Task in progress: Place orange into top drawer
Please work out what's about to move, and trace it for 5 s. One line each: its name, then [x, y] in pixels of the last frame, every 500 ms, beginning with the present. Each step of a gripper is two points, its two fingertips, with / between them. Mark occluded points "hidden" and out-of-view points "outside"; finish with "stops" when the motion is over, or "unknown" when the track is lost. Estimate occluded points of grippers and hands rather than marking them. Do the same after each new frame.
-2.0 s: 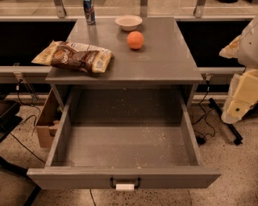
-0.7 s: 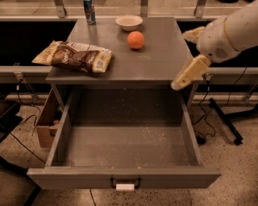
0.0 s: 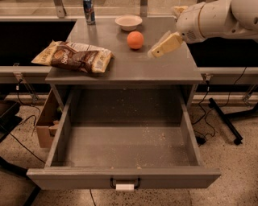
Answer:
robot gripper with yellow fingers: [150, 55]/[173, 10] [147, 54]/[171, 11] [143, 49]/[170, 13] [138, 44]/[167, 17] [132, 43]/[160, 21] [125, 44]/[150, 24] [120, 43]/[141, 28] [123, 44]/[132, 33] stops

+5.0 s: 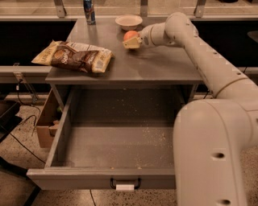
orange: [132, 39] [141, 25] hidden [160, 64] [152, 87] [146, 106] [141, 115] [141, 122] [140, 124] [140, 125] [140, 129]
robot gripper with yellow fingers: [124, 45]/[131, 34] [139, 23]/[148, 15] [160, 0]/[171, 0] [150, 53]/[161, 43] [140, 93]/[152, 81] [135, 111]/[145, 100] [131, 121]/[140, 110] [131, 127]/[140, 116] [131, 129]/[139, 119] [130, 130]/[142, 119] [127, 136]/[148, 120]

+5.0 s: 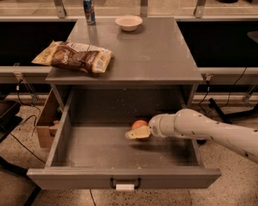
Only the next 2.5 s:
robot gripper with yellow fingers: [127, 136]/[148, 120] [127, 134]/[150, 119] [130, 135]/[156, 116] [141, 144]/[165, 118] [166, 141]/[190, 110] [187, 136]/[211, 103]

